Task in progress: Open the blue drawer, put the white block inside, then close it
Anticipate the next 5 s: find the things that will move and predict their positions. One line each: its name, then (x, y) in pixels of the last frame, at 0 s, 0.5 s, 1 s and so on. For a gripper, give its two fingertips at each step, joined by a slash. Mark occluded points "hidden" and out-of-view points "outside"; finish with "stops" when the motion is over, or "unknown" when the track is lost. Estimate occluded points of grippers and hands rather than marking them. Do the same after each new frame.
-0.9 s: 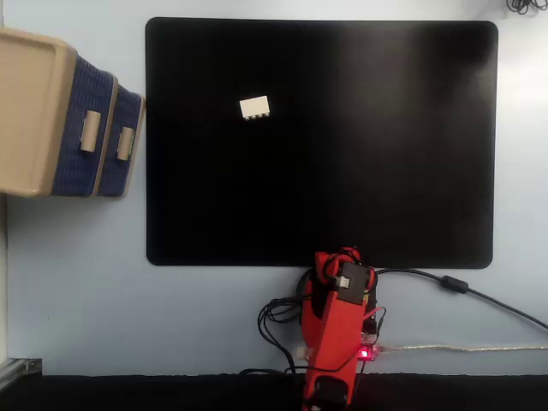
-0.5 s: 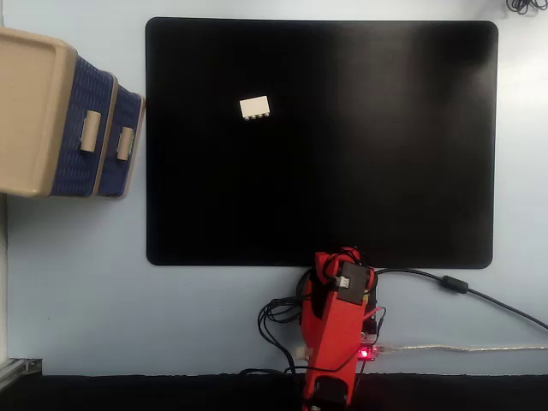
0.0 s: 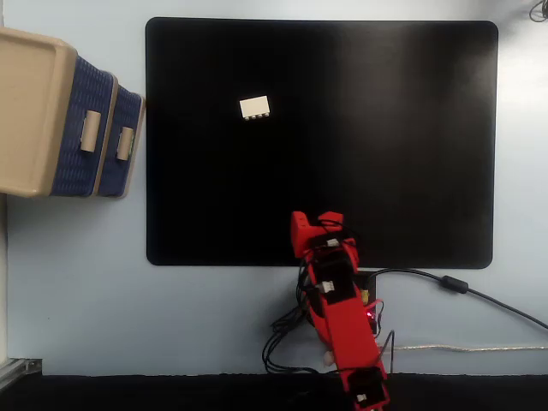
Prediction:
blue drawer: (119, 141) (119, 141) (119, 141) (119, 141) (124, 142) (137, 144) stops
white block: (254, 108) (254, 108) (254, 108) (254, 108) (254, 108) (254, 108) (254, 108) (254, 108) (214, 120) (173, 133) (137, 135)
red gripper: (299, 216)/(313, 221) (170, 139)/(182, 147) (129, 151)/(143, 157) (112, 142)/(128, 149) (129, 142)/(142, 151) (198, 165)/(210, 173) (221, 118)/(232, 127) (249, 111)/(265, 106) (204, 121)/(221, 121) (158, 130)/(177, 136) (119, 130)/(139, 141)

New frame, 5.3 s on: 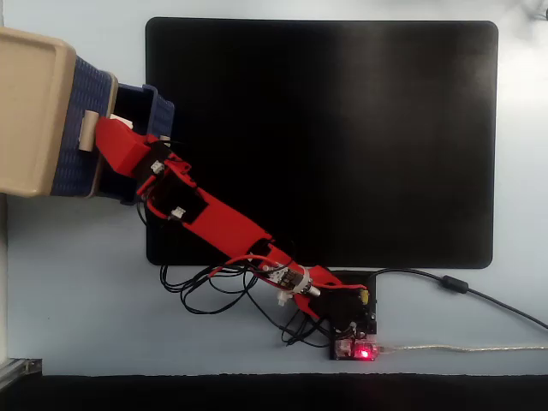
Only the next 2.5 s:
blue drawer: (137, 144) (137, 144) (130, 143) (121, 142) stops
white block: (120, 127) (146, 135) (132, 133) hidden hidden hidden
red gripper: (100, 120)/(122, 134) (151, 141)/(165, 151) (142, 138)/(154, 145) (125, 129)/(138, 138) (225, 147)/(237, 151) (307, 225)/(320, 226)

